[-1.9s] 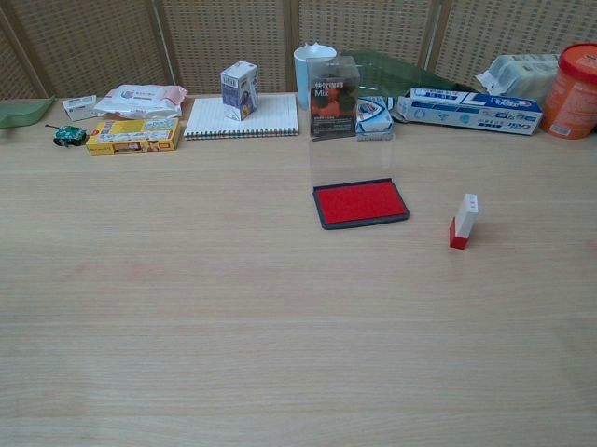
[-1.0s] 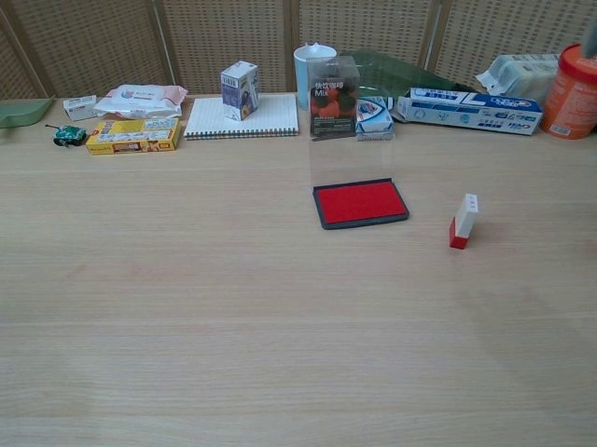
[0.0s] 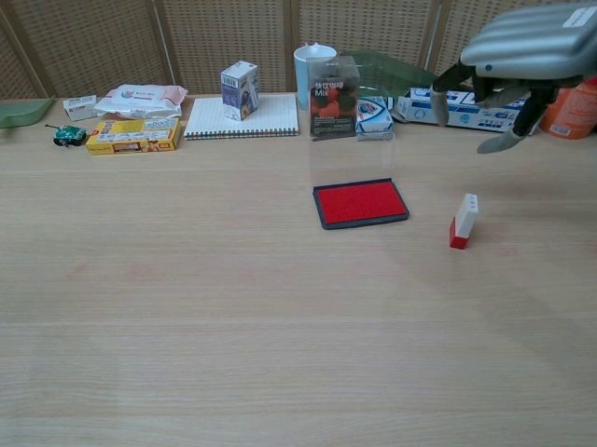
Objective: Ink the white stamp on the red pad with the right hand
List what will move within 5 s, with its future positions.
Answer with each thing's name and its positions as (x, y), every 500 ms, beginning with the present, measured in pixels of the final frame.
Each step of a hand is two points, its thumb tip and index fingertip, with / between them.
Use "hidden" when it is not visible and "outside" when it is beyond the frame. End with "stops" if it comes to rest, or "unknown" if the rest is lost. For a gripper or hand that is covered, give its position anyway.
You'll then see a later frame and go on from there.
white stamp with red base: (464, 222) (464, 222) (464, 222) (463, 221) (460, 221) (456, 223) (448, 217) (421, 191) (376, 173) (344, 174) (357, 185)
right robot hand: (479, 151)/(443, 126) (488, 179)/(452, 162) (490, 203)/(455, 193) (479, 215)/(451, 208) (471, 215)/(453, 212) (466, 219)/(452, 216) (458, 212)/(445, 209) (431, 185)/(419, 180) (385, 165)/(373, 160) (351, 167)/(340, 162) (362, 179)/(351, 174)

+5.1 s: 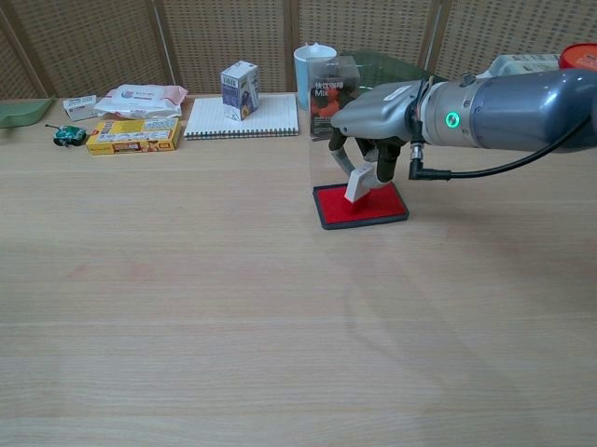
white stamp with red base: (359, 187) (358, 191) (358, 185) (432, 167) (474, 175) (481, 194) (485, 204) stops
right robot hand: (364, 182)/(354, 176) (362, 187)/(351, 182) (363, 180)/(353, 174) (440, 160)/(428, 154) (484, 169)/(471, 162) (490, 189)/(477, 182) (493, 200)/(480, 192) (497, 203)/(482, 194) (501, 210)/(476, 190) (500, 195)/(473, 168) (504, 150)/(509, 129)

